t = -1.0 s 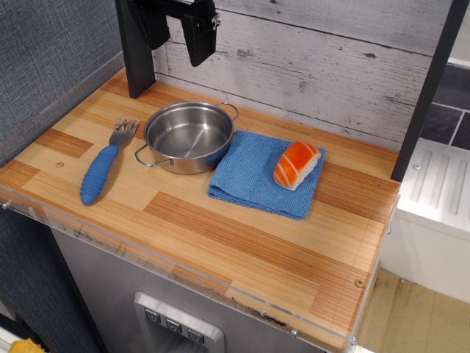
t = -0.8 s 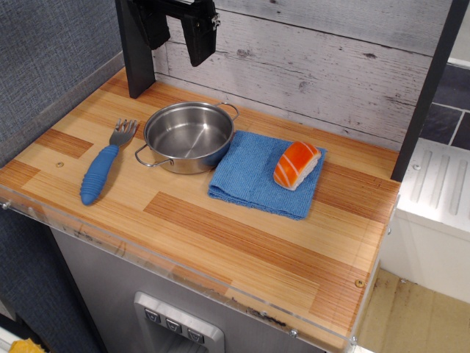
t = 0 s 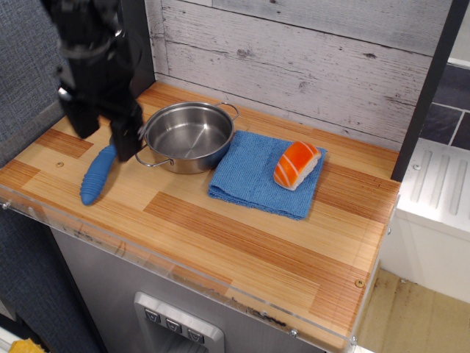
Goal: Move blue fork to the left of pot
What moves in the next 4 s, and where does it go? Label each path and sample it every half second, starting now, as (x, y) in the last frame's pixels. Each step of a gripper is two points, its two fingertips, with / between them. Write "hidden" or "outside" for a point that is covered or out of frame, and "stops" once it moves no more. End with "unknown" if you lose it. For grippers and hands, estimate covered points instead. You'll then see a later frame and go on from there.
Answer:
blue-handled fork: (107, 161) (107, 161) (106, 161) (159, 170) (212, 179) (265, 188) (284, 201) (294, 215) (303, 229)
black robot gripper: (86, 137)/(126, 160) (80, 161)/(121, 182) (86, 166)/(116, 182) (139, 175)/(168, 192) (192, 184)/(220, 201) (245, 192)/(272, 211) (259, 199)/(294, 219) (263, 204)/(307, 226) (267, 210)/(321, 233)

